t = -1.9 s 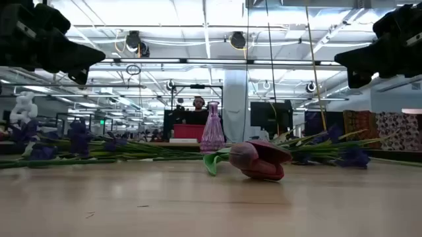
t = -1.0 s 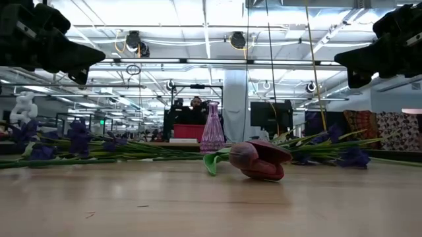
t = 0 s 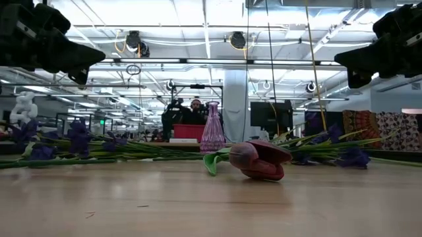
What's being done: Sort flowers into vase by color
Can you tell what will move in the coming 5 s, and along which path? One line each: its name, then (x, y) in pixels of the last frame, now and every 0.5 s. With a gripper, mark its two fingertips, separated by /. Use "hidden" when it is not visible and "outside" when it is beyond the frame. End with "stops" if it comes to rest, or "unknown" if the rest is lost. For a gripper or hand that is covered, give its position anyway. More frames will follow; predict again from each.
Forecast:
robot's left gripper: (103, 58)/(102, 57) (103, 58)/(102, 56) (107, 49)/(105, 48) (120, 36)/(120, 36) (141, 50)/(141, 50) (138, 64)/(139, 64) (139, 66)/(139, 66) (139, 66)/(139, 66) (105, 79)/(105, 79) (45, 113)/(54, 112) (15, 140)/(36, 139)

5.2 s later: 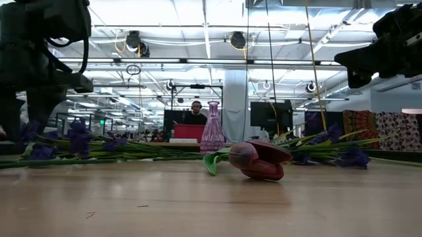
white tulip: (32, 153) (32, 153) (32, 153) (32, 153) (39, 150) (74, 130) (128, 85) (183, 39) (200, 41) (208, 55) (212, 71)
purple iris bunch: (96, 145) (96, 145) (96, 145) (97, 145) (100, 145) (115, 144) (119, 145) (122, 147) stops
thick green flower stem: (57, 163) (57, 163) (56, 162) (55, 162) (54, 160) (53, 154) (55, 160) (58, 167) stops
robot's left gripper: (16, 141)/(36, 139) (13, 154)/(33, 154) (20, 157)/(39, 158) (20, 158)/(40, 158) (33, 166)/(42, 166) (86, 132)/(87, 132) (146, 42)/(147, 42) (188, 8)/(189, 7) (202, 24)/(202, 24) (209, 39)/(209, 39) (214, 58)/(215, 56)

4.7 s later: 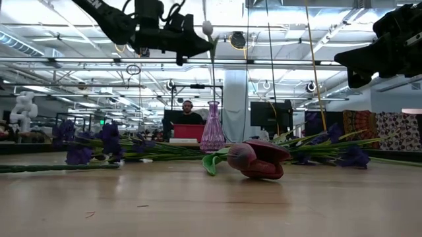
white tulip: (212, 61) (213, 79) (215, 88) (215, 90) (215, 90) (215, 90) (215, 90) (215, 90) hidden hidden hidden
red tulip: (247, 159) (247, 159) (247, 159) (247, 159) (247, 159) (247, 159) (247, 159) (247, 159) (247, 159) (247, 159) (202, 140)
robot's left gripper: (213, 48)/(214, 46) (213, 65)/(214, 63) (200, 66)/(204, 61) (172, 62)/(178, 56) (157, 66)/(167, 59) (133, 87)/(144, 77) (123, 93)/(131, 87) (103, 86)/(106, 79) (87, 92)/(87, 83) (86, 92)/(86, 82) (92, 87)/(92, 77)
robot's right gripper: (335, 58)/(335, 58) (335, 58)/(335, 58) (335, 57)/(335, 57) (335, 57)/(335, 57) (335, 57)/(335, 57) (334, 58)/(334, 58) (309, 46)/(309, 46) (254, 45)/(254, 45) (218, 97)/(216, 96) (223, 147)/(213, 142) (216, 159)/(211, 157)

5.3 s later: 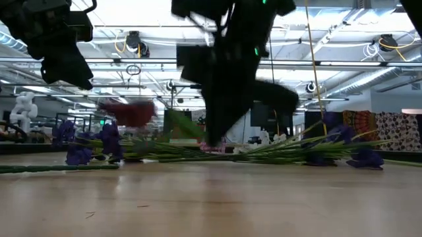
robot's left gripper: (92, 87)/(92, 77) (98, 79)/(98, 67) (112, 60)/(112, 44) (116, 60)/(116, 43) (117, 71)/(118, 56) (121, 67)/(122, 50) (125, 60)/(126, 43) (125, 61)/(126, 43) (125, 61)/(127, 44) (126, 63)/(129, 46) (125, 76)/(132, 61)
robot's right gripper: (209, 134)/(208, 133) (238, 2)/(238, 2) outside outside outside outside outside outside outside outside outside

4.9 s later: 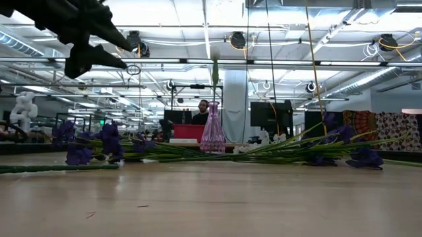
pale flower with thin stem: hidden hidden hidden hidden (134, 89) (187, 10) (219, 8) (251, 6) (276, 5) stops
robot's left gripper: (127, 68)/(133, 52) (118, 109)/(130, 101) (100, 149)/(115, 145) (102, 158)/(103, 157) (137, 91)/(137, 91) outside outside outside outside outside outside
robot's right gripper: outside outside outside outside (418, 48)/(420, 49) (370, 32)/(371, 34) outside outside outside outside outside

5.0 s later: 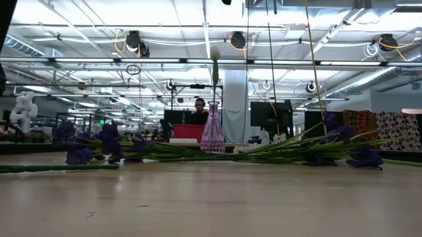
robot's left gripper: outside outside outside outside outside outside outside outside outside outside (219, 50)/(227, 37)

